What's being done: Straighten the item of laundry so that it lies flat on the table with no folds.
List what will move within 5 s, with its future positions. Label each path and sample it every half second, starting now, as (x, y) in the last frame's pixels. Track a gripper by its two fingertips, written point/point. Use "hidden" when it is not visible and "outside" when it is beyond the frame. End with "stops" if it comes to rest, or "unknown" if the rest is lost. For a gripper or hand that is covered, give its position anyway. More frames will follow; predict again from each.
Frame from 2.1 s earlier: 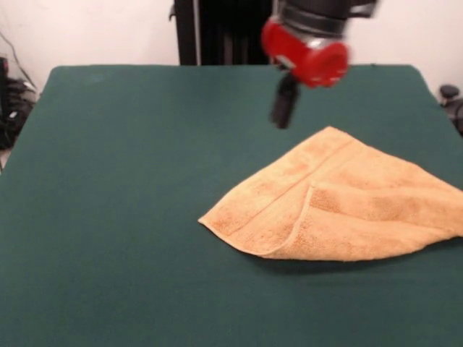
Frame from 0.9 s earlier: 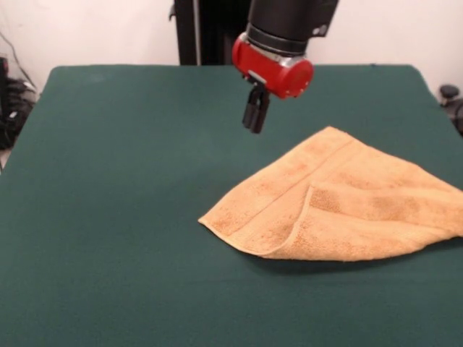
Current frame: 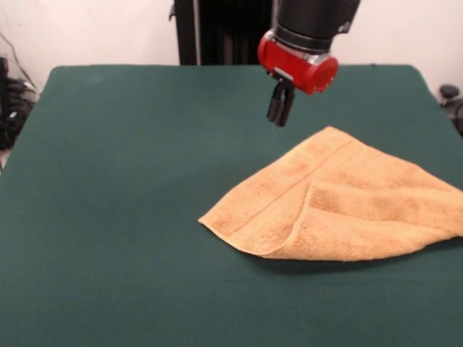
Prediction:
gripper: (273, 123)/(273, 123) (272, 114)/(272, 114) (259, 107)/(259, 107) (251, 104)/(251, 104) (258, 109)/(258, 109) (250, 106)/(250, 106) (219, 91)/(219, 91) (201, 96)/(201, 96) (213, 116)/(213, 116) (225, 108)/(225, 108) (239, 113)/(239, 113)

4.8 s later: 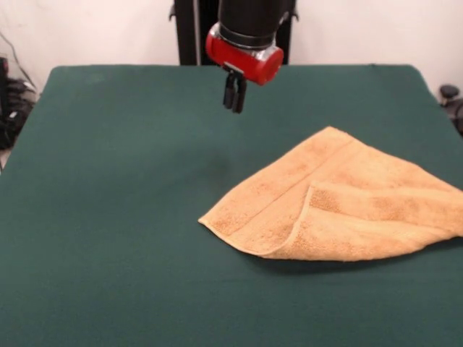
gripper: (231, 109)/(231, 109) (247, 112)/(247, 112) (237, 95)/(237, 95) (212, 54)/(212, 54) (218, 54)/(218, 54) (225, 59)/(225, 59) (242, 98)/(242, 98) (253, 129)/(253, 129) (252, 130)/(252, 130) stops

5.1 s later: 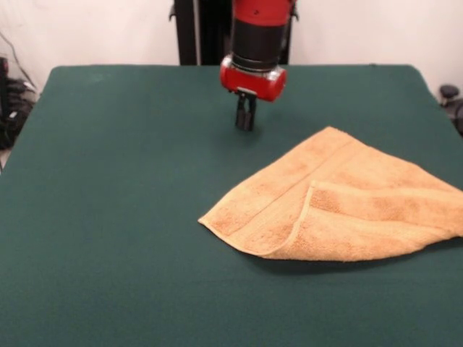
gripper: (242, 127)/(242, 127) (203, 108)/(203, 108) (189, 104)/(189, 104) (203, 125)/(203, 125) (212, 143)/(212, 143) (211, 144)/(211, 144) (211, 144)/(211, 144) (220, 146)/(220, 146) (248, 144)/(248, 144) (248, 138)/(248, 138) (254, 155)/(254, 155)

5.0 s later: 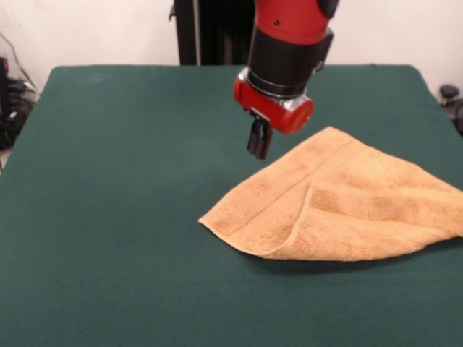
gripper: (253, 154)/(253, 154) (275, 180)/(275, 180) (285, 197)/(285, 197) (285, 197)/(285, 197) (284, 197)/(284, 197) (275, 180)/(275, 180) (278, 172)/(278, 172) (289, 174)/(289, 174) (301, 176)/(301, 176) (312, 187)/(312, 187) (309, 192)/(308, 191)

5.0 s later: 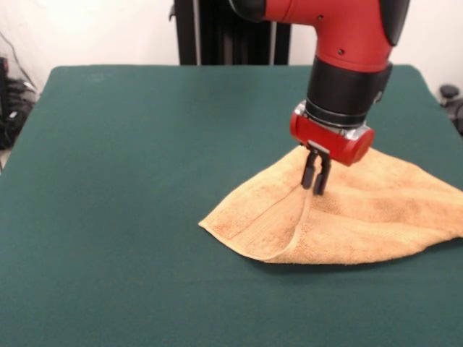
gripper: (308, 191)/(308, 191) (318, 199)/(296, 185) (318, 199)/(296, 185) (316, 198)/(294, 183) (321, 203)/(299, 189) (320, 206)/(302, 195) (312, 202)/(312, 202) (312, 202)/(312, 202) (312, 202)/(312, 202) (310, 199)/(310, 199) (297, 177)/(297, 177)

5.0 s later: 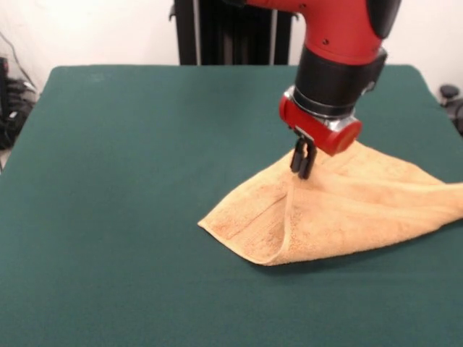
gripper: (296, 175)/(296, 175) (295, 164)/(295, 164) (321, 157)/(321, 156) (364, 179)/(344, 155) (378, 203)/(374, 198) (369, 200)/(369, 200) (288, 211)/(288, 211) (204, 200)/(204, 200) (218, 188)/(218, 188) (251, 190)/(251, 190) (274, 191)/(274, 191)

